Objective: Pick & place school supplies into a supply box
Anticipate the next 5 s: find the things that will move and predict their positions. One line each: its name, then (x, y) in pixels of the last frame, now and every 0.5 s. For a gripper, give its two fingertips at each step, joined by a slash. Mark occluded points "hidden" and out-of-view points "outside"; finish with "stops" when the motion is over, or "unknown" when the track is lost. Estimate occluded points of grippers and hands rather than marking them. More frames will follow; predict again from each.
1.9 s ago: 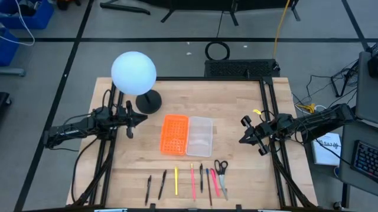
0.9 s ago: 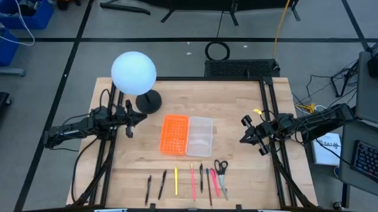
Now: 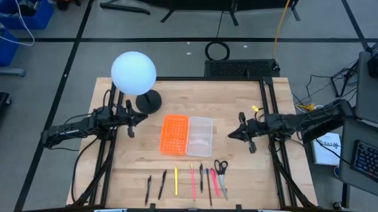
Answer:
black-handled scissors: (222, 177) (222, 177) (222, 177) (222, 177) (222, 177) (222, 177) (224, 178) (225, 177) (226, 175) (220, 167) (210, 153)
robot's right gripper: (227, 136)/(227, 136) (215, 167)/(215, 167) (212, 168)/(212, 168) (217, 160)/(221, 158) (217, 165)/(223, 163) (218, 168)/(223, 166) (222, 167)/(228, 165) (229, 165)/(232, 163) (225, 164)/(226, 164) (220, 155)/(221, 155) (207, 140)/(207, 140)

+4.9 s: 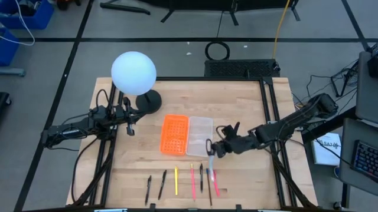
black-handled scissors: (211, 158) (203, 132) (202, 134) (201, 138) stops
robot's left gripper: (147, 111)/(147, 113) (146, 111)/(147, 113) (146, 108)/(146, 109) (146, 108)/(146, 109) (146, 108)/(146, 109) (146, 108)/(146, 109) (145, 107)/(146, 109) (145, 107)/(146, 108) (147, 111)/(148, 112) (149, 116)/(150, 117) (158, 126)/(158, 126)
robot's right gripper: (210, 145)/(210, 145) (203, 120)/(204, 120) (199, 123)/(200, 123) (199, 128)/(199, 127) (197, 127)/(201, 127) (197, 120)/(200, 119) (212, 115)/(212, 115) (215, 125)/(215, 125) (230, 123)/(230, 123) stops

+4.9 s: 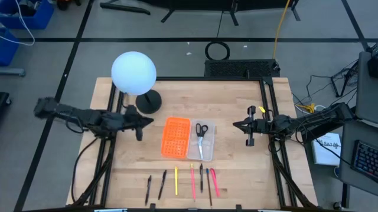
yellow highlighter: (176, 181) (176, 181) (176, 181) hidden (176, 181) (178, 181) (182, 180) (194, 170) (200, 145) (199, 140) (198, 141)
robot's left gripper: (155, 121)/(155, 121) (166, 148)/(166, 148) (171, 178)/(171, 178) (174, 183)/(178, 186) (174, 182)/(180, 186) (175, 183)/(179, 185) (179, 183)/(180, 184) (195, 174)/(195, 174) (200, 145)/(201, 145) (196, 142)/(197, 142) (195, 143)/(197, 144)
robot's right gripper: (233, 124)/(233, 124) (234, 132)/(234, 132) stops

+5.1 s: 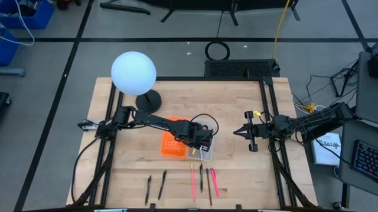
robot's left gripper: (194, 143)/(198, 144) (196, 134)/(199, 137) (167, 118)/(167, 118) (170, 129)/(170, 129) (151, 119)/(151, 120) (150, 126)/(150, 126) (149, 115)/(149, 115) (147, 110)/(148, 111) stops
robot's right gripper: (233, 133)/(233, 133) (233, 133)/(233, 133) (233, 132)/(233, 132) (233, 133)/(233, 133) (233, 132)/(233, 132) (233, 126)/(233, 126) (216, 140)/(216, 140) (208, 179)/(208, 179) (216, 195)/(216, 195) (211, 185)/(216, 183) (213, 186)/(219, 183)

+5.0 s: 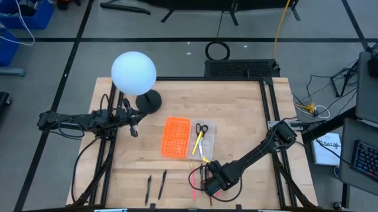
pink highlighter: (215, 182) (217, 181) (217, 181) (217, 175) (211, 163) (197, 143) (194, 137) (197, 138) (197, 139) (194, 140) (193, 141)
robot's right gripper: (213, 186)/(219, 183) (224, 183)/(228, 181) (225, 181)/(226, 181) (221, 184)/(221, 183) (207, 166)/(207, 166) (190, 140)/(191, 140) (194, 140)/(194, 140) (196, 140)/(196, 140) (194, 141)/(194, 141) (192, 144)/(193, 144) (189, 143)/(192, 143)

